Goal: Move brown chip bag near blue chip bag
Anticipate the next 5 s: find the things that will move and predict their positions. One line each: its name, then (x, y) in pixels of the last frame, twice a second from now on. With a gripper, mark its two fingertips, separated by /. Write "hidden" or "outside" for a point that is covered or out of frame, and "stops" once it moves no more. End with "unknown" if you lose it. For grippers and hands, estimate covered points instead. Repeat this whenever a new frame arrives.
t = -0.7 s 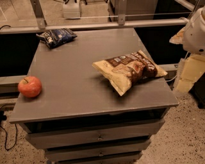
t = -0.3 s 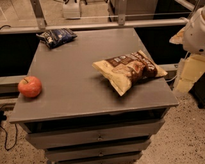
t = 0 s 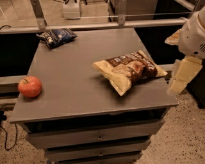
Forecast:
brown chip bag: (129, 70) (129, 70) (129, 70) (129, 70) (129, 68) (132, 65) (137, 58) (137, 52) (124, 47) (114, 43) (103, 41)
robot gripper: (171, 95)/(165, 42) (152, 94)/(149, 48) (138, 92)/(139, 53) (130, 89)/(133, 58) (130, 81)/(133, 62) (137, 69)/(138, 59) (144, 58)/(145, 48) (144, 52)/(145, 41) (132, 47)/(132, 37) (120, 43)/(120, 34) (109, 40)/(108, 32)

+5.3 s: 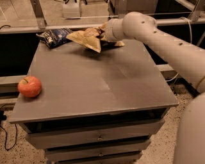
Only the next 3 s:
brown chip bag: (96, 38) (91, 38) (86, 37) (83, 37) (83, 35) stops
robot gripper: (100, 38)/(100, 30) (95, 38)/(94, 29) (90, 38)/(89, 29) (87, 41)/(85, 24) (86, 50)/(86, 11) (97, 48)/(99, 5) (114, 47)/(120, 0)

